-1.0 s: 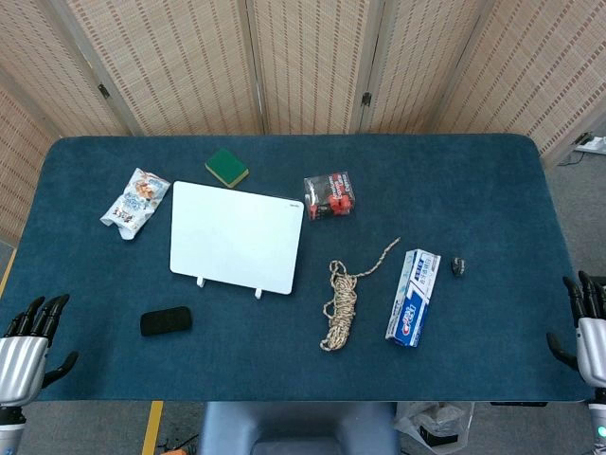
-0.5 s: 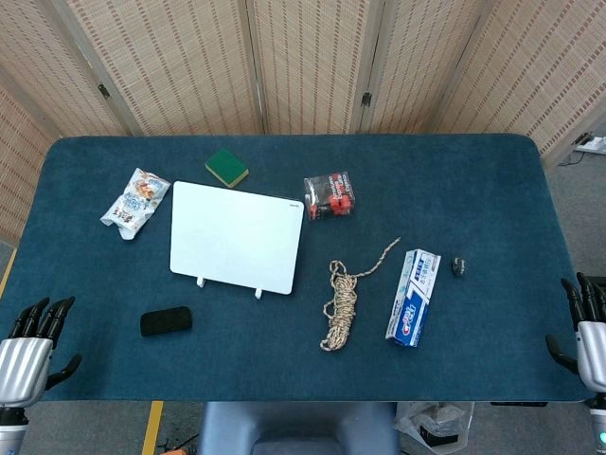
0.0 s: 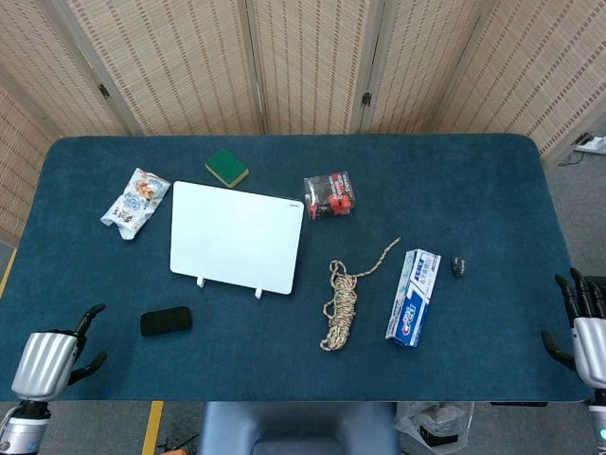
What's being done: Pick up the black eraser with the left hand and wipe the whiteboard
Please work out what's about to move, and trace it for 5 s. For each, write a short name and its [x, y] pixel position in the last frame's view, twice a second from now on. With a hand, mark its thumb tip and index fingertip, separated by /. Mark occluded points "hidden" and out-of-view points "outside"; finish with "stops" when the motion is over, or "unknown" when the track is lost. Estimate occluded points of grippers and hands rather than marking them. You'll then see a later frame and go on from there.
black eraser: [166, 321] [166, 321] [166, 321] [166, 321] [166, 321] [167, 321] [178, 312] [200, 295] [228, 264] [229, 239] [231, 231]
left robot hand: [104, 354]/[104, 306] [139, 356]/[140, 315] [166, 353]/[161, 309] [164, 343]/[160, 305] [166, 341]/[160, 308] [165, 336]/[160, 310] [174, 328]/[172, 301] [193, 307]/[194, 280] [221, 277]/[223, 248] [223, 252]/[224, 224] [223, 250]/[225, 217]
right robot hand: [544, 333]/[557, 276] [544, 332]/[556, 275] [545, 330]/[558, 273] [544, 330]/[557, 273] [544, 329]/[557, 272] [544, 329]/[555, 271] [545, 329]/[558, 272] [548, 331]/[562, 274] [556, 332]/[573, 274] [553, 332]/[569, 275] [551, 332]/[565, 275]

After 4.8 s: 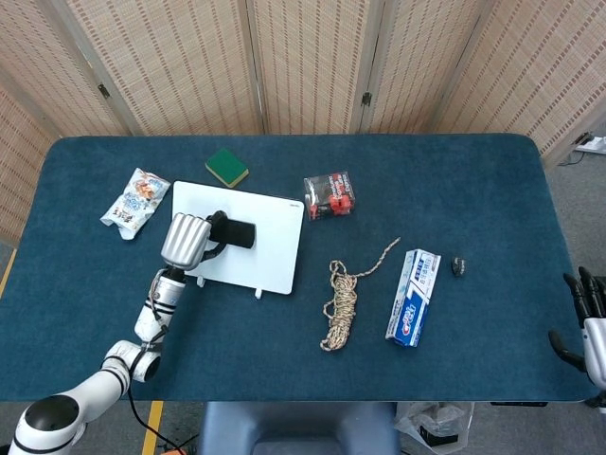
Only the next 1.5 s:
left robot hand: [225, 244]/[226, 216] [218, 262]/[222, 220] [188, 293]/[190, 239] [92, 357]/[80, 299]
right robot hand: [551, 332]/[565, 275] [550, 333]/[564, 276] [547, 335]/[561, 277] [540, 335]/[551, 278]

